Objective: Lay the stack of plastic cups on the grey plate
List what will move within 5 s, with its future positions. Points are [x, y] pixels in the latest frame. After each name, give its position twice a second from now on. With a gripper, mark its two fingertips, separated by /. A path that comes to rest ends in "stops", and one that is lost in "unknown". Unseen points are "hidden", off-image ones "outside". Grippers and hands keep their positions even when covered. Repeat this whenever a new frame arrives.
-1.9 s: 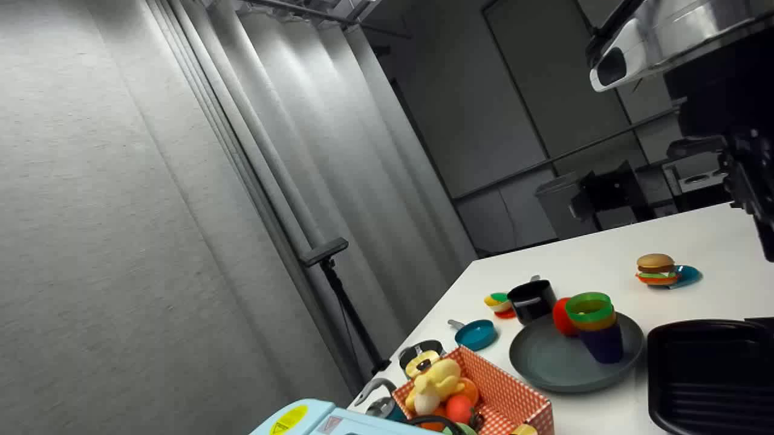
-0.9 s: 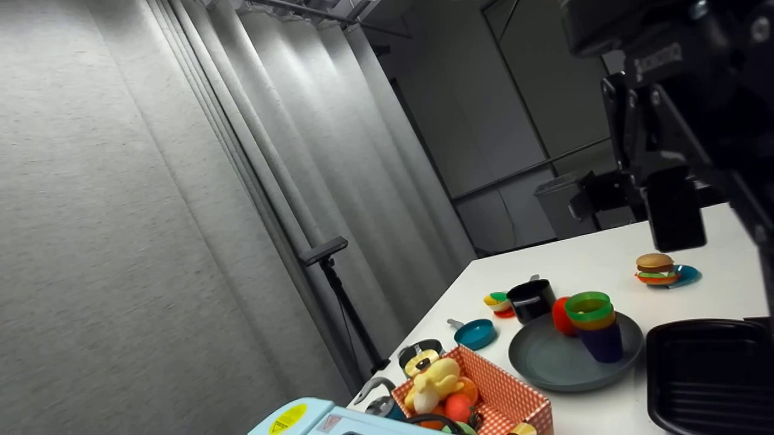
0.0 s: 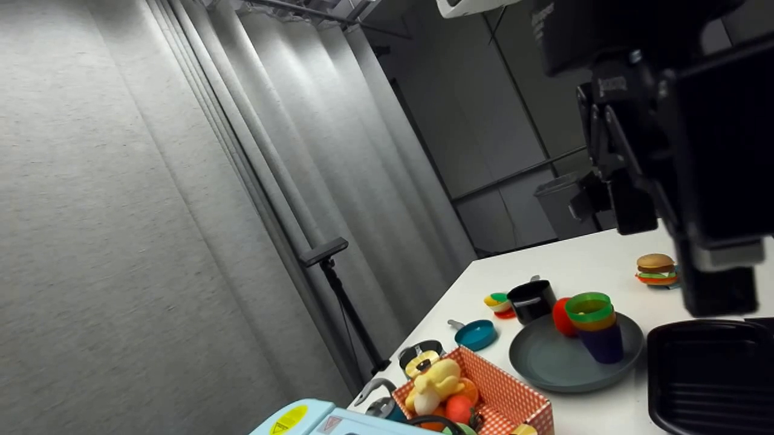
gripper: [636, 230]/[710, 304] [577, 182]/[588, 223] [563, 146]/[550, 174] [567, 145]/[550, 171] [568, 145]/[550, 171] [591, 176]/[578, 207] [607, 199]/[595, 235] [622, 211]/[606, 250] [623, 214]/[607, 252] [629, 218]/[610, 256] [625, 227]/[598, 261]

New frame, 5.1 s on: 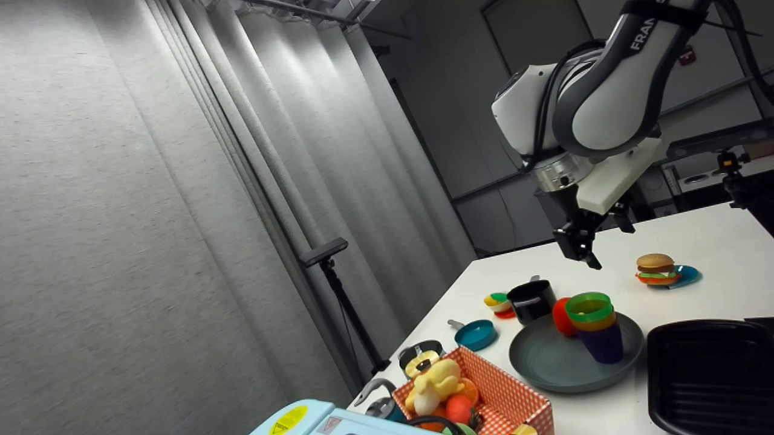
stack of colourful plastic cups: [596, 326] [596, 326] [596, 326] [596, 326] [594, 325] [591, 324] [591, 324] [602, 324] [601, 327] [593, 300] [581, 302]
gripper: [626, 230]/[597, 264] [635, 245]/[600, 276] [641, 260]/[602, 289] [645, 277]/[605, 306] [644, 280]/[603, 308] [630, 267]/[589, 292] [638, 274]/[599, 301] [641, 296]/[610, 320] [625, 311]/[616, 318] [610, 288]/[607, 291] [591, 284]/[589, 287]

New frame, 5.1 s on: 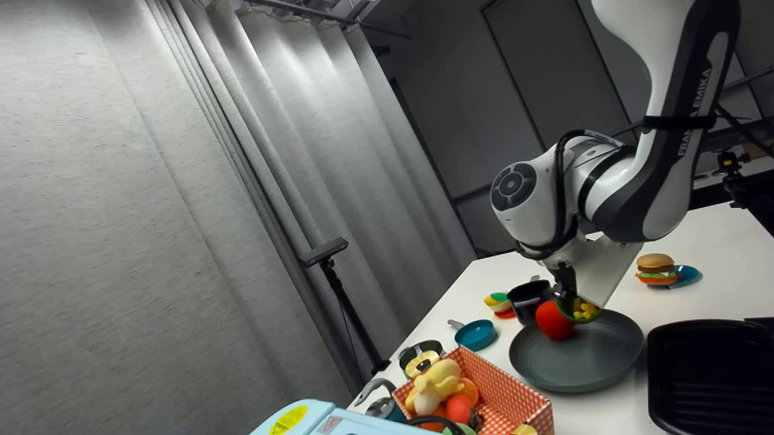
stack of colourful plastic cups: [579, 302] [595, 327] [610, 336] [608, 339] [607, 343] stops
gripper: [590, 286]/[588, 289] [603, 309]/[601, 313] [612, 316]/[611, 320] [615, 315]/[612, 335] [616, 303]/[611, 349] [606, 300]/[600, 348] [592, 282]/[580, 329] [608, 262]/[581, 303] [611, 230]/[572, 263] [626, 197]/[587, 232] [630, 197]/[591, 232]

